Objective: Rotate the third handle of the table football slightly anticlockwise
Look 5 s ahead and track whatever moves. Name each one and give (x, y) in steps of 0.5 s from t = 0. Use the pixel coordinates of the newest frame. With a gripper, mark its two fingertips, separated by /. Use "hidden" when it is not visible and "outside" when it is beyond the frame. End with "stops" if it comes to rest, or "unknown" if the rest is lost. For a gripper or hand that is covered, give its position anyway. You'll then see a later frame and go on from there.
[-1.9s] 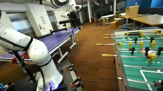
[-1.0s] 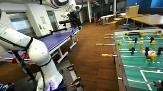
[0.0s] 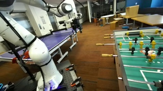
gripper: (81, 33)/(77, 33) (86, 35)/(81, 36) (89, 34)/(85, 36) (93, 36)/(90, 38) (91, 41)/(90, 43) (92, 41)/(90, 43) (93, 42)/(92, 45) (94, 44)/(93, 46) (95, 45)/(94, 47) (96, 44)/(96, 46) (97, 43)/(97, 46)

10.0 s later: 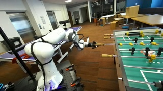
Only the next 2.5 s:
gripper: (99, 44)/(98, 46) (99, 44)/(99, 45) (99, 44)/(99, 44) (98, 42)/(98, 42) (97, 36)/(96, 38) (97, 33)/(94, 37)

